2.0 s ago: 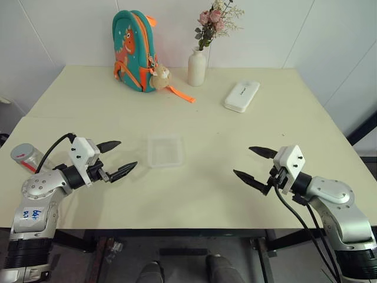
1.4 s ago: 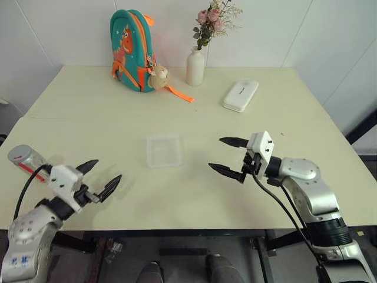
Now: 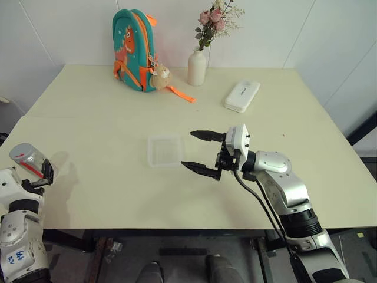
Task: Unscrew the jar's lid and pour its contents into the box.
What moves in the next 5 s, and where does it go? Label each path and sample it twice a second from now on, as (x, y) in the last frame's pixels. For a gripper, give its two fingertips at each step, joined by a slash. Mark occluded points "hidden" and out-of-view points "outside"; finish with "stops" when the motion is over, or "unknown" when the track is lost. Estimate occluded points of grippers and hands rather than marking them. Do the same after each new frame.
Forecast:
silver jar with red stripe: (35, 163) (35, 163) (36, 163) (57, 157) (105, 143) (148, 147) (153, 150) (154, 148) (158, 151) (170, 152) (169, 152)
grey lid with red mark: (21, 153) (21, 153) (23, 152) (47, 144) (97, 126) (145, 129) (151, 132) (153, 130) (157, 134) (170, 137) (168, 138)
left gripper: (13, 167)/(47, 159) (13, 158)/(50, 151) (17, 156)/(50, 151) (46, 148)/(67, 146) (106, 129)/(121, 136) (154, 133)/(160, 147) (161, 136)/(167, 150) (161, 134)/(167, 149) (167, 137)/(172, 152) (180, 139)/(185, 156) (178, 139)/(183, 156)
right gripper: (190, 133)/(181, 162) (192, 131)/(182, 160) (194, 131)/(182, 159) (190, 127)/(178, 154) (180, 117)/(168, 144) (157, 114)/(143, 137) (156, 115)/(140, 136) (155, 117)/(140, 138) (154, 123)/(146, 141) (162, 126)/(163, 148) (158, 127)/(160, 155)

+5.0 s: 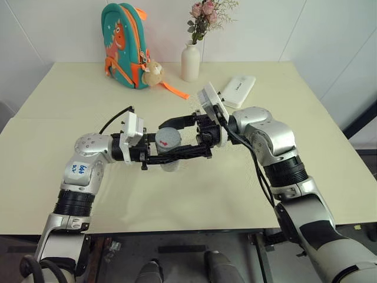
grey lid with red mark: (168, 138) (161, 133) (165, 133) (164, 132) (164, 131) (162, 129) (161, 133) stops
left gripper: (178, 139)/(183, 156) (173, 135)/(178, 151) (176, 136)/(181, 152) (176, 135)/(181, 151) (175, 135)/(180, 151) (173, 133)/(179, 149) (174, 136)/(179, 151) stops
right gripper: (158, 127)/(160, 155) (153, 113)/(154, 144) (145, 113)/(140, 144) (145, 112)/(141, 144) (145, 112)/(142, 143) (144, 108)/(142, 138) (178, 101)/(174, 128) (174, 104)/(170, 132) (149, 115)/(147, 144) (159, 112)/(157, 140) (177, 109)/(175, 135)

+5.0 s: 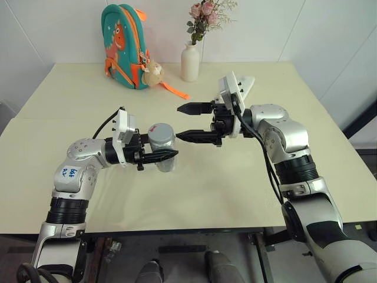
silver jar with red stripe: (163, 150) (163, 150) (163, 150) (163, 150) (163, 150) (163, 150) (163, 150) (163, 150) (163, 150) (163, 150) (153, 147)
grey lid with red mark: (161, 133) (161, 133) (161, 133) (161, 133) (161, 133) (161, 133) (161, 133) (161, 133) (161, 133) (161, 120) (215, 131)
left gripper: (173, 136)/(178, 152) (173, 136)/(178, 152) (174, 137)/(179, 153) (174, 137)/(179, 153) (174, 137)/(179, 153) (174, 136)/(179, 152) (173, 136)/(179, 152) (173, 136)/(178, 152) (173, 136)/(178, 152) (174, 136)/(179, 153) (162, 134)/(169, 149)
right gripper: (177, 109)/(175, 135) (150, 115)/(148, 144) (147, 116)/(145, 144) (156, 115)/(155, 143) (160, 114)/(159, 142) (164, 114)/(163, 141) (154, 118)/(155, 146) (150, 121)/(151, 147) (148, 123)/(148, 145) (148, 111)/(147, 127) (209, 122)/(201, 135)

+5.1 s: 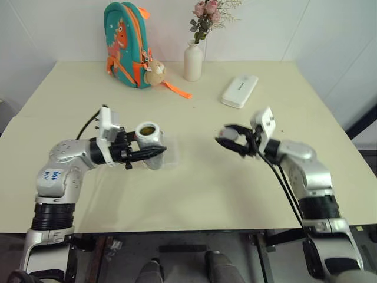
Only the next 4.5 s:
silver jar with red stripe: (151, 146) (143, 130) (128, 120) (121, 119) (134, 110) (148, 107) (126, 115) (98, 119) (92, 128) (89, 133)
grey lid with red mark: (229, 135) (236, 160) stops
left gripper: (159, 133)/(167, 148) (147, 117)/(159, 130) (133, 109)/(144, 121) (122, 111)/(135, 121) (139, 113)/(148, 104) (156, 112)/(166, 107) (126, 115)/(140, 111) (90, 115)/(108, 112) (80, 124)/(103, 124) (73, 144)/(100, 149)
right gripper: (224, 126)/(215, 139) (239, 145)/(225, 157) (196, 126)/(187, 148) (197, 135)/(188, 157) (195, 135)/(185, 156) (194, 130)/(182, 150) (196, 132)/(185, 152) (198, 135)/(187, 154) stops

